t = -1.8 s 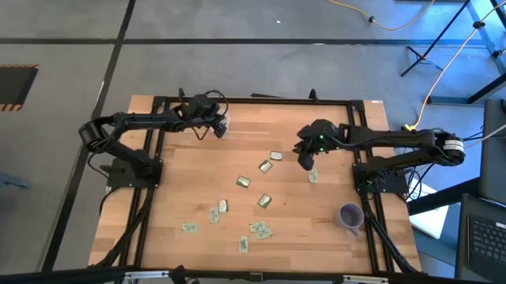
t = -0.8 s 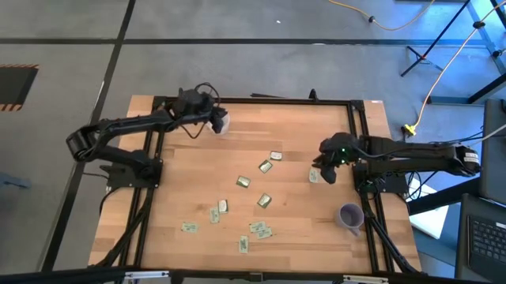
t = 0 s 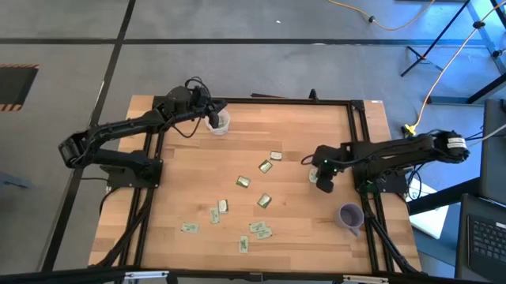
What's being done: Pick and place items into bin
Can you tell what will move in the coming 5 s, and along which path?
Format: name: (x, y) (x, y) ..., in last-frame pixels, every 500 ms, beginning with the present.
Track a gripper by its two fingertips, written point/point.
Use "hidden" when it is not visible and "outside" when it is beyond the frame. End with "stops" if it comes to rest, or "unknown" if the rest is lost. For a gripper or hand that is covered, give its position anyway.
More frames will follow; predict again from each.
green packet: (313, 176) (313, 176) (312, 176) (310, 175) (302, 168) (287, 132) (255, 116) (232, 116) (216, 119) stops
robot's left gripper: (225, 102)/(227, 104) (225, 102)/(227, 104) (225, 102)/(227, 104) (225, 104)/(227, 106) (227, 107)/(229, 109) (238, 133)/(238, 137) (223, 168)/(224, 171) (205, 179)/(207, 182) stops
robot's right gripper: (316, 178)/(316, 175) (315, 181)/(315, 179) (315, 181)/(316, 178) (315, 179)/(315, 179) (304, 175)/(304, 175) (286, 138)/(286, 138) (258, 121)/(258, 121) (231, 118)/(231, 118) (223, 118)/(223, 118) stops

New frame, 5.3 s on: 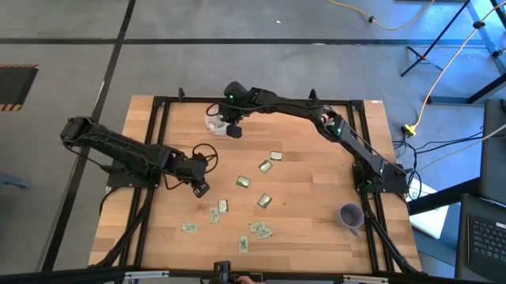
white and green packet: (276, 155) (276, 155) (276, 155) (276, 155) (276, 155) (276, 155) (276, 155) (276, 155) (275, 155) (265, 145) (239, 120)
robot's right gripper: (221, 121)/(221, 120) (221, 121)/(221, 120) (223, 122)/(223, 119) (245, 135)/(245, 132) (253, 135)/(253, 132) (259, 133)/(260, 129) (276, 155)/(276, 152) (271, 155)/(271, 152) (272, 156)/(272, 154) (266, 147)/(266, 147) (233, 104)/(233, 104)

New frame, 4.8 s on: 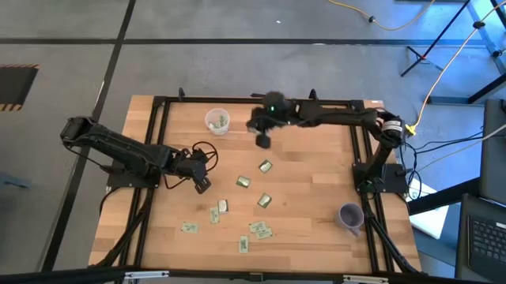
white and green packet: (252, 129) (220, 106) (219, 112) (218, 118) (217, 123) stops
robot's right gripper: (247, 125)/(247, 124) (215, 102)/(215, 102) (215, 119)/(215, 119) (217, 114)/(217, 114) (217, 115)/(217, 114) (218, 115)/(219, 111) (235, 134)/(235, 131) (254, 146)/(254, 143) (271, 168)/(270, 164) stops

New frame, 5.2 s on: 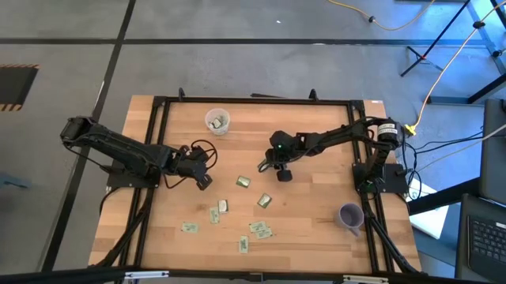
green-edged packet: (264, 166) (253, 155) (243, 144) (216, 117) (216, 119) stops
robot's left gripper: (206, 166)/(208, 169) (206, 166)/(208, 169) (206, 169)/(208, 172) (206, 169)/(207, 172) (205, 170)/(207, 173) (205, 170)/(207, 173) (205, 170)/(207, 173) (213, 165)/(215, 168) (239, 164)/(239, 167) (241, 174)/(241, 178) (243, 175)/(242, 181)
robot's right gripper: (269, 167)/(268, 164) (268, 165)/(268, 165) (244, 142)/(244, 142) (216, 109)/(216, 108) (220, 118)/(220, 117) (221, 119)/(221, 119) (224, 121)/(224, 117) (245, 123)/(245, 120) (275, 120)/(276, 116) (282, 123)/(283, 120) (282, 123)/(283, 120)

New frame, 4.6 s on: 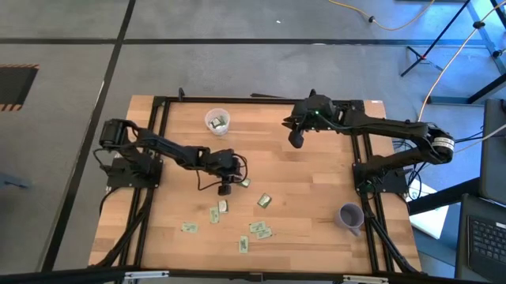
green-edged packet: (243, 181) (243, 182) (244, 182) (245, 181) (243, 166) (226, 122) (221, 121) stops
robot's left gripper: (241, 176)/(241, 180) (243, 174)/(243, 179) (242, 177)/(242, 182) (242, 179)/(242, 181) (247, 164)/(247, 165) (222, 121)/(223, 122) (215, 118)/(216, 118) (216, 117)/(218, 119) (231, 128)/(232, 130) (236, 164)/(236, 167) (225, 194)/(224, 196)
robot's right gripper: (282, 124)/(284, 120) (282, 123)/(283, 120) (282, 123)/(283, 120) (282, 123)/(283, 120) (282, 123)/(283, 120) (281, 122)/(282, 118) (280, 120)/(281, 117) (280, 120)/(281, 117) (275, 134)/(276, 130) (270, 143)/(270, 139) (267, 189)/(266, 184)

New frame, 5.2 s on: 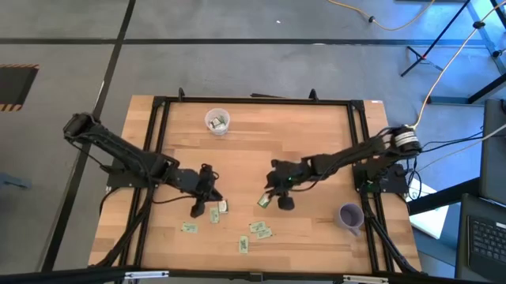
green-edged packet: (264, 200) (264, 200) (263, 197) (258, 187) (237, 132) (228, 114) (219, 118) (218, 120) stops
robot's left gripper: (222, 198)/(222, 200) (221, 201)/(221, 202) (221, 200)/(221, 202) (220, 200)/(220, 202) (219, 195)/(219, 196) (221, 185)/(222, 186) (222, 185)/(222, 186) (222, 185)/(222, 186) (221, 185)/(222, 186) (221, 186)/(221, 188) (221, 194)/(220, 198)
robot's right gripper: (266, 194)/(265, 189) (268, 202)/(268, 198) (268, 199)/(268, 199) (261, 187)/(261, 187) (238, 135)/(238, 135) (229, 111)/(229, 110) (223, 116)/(223, 116) (222, 117)/(222, 117) (221, 121)/(221, 118) (232, 111)/(233, 108) (255, 123)/(256, 120)

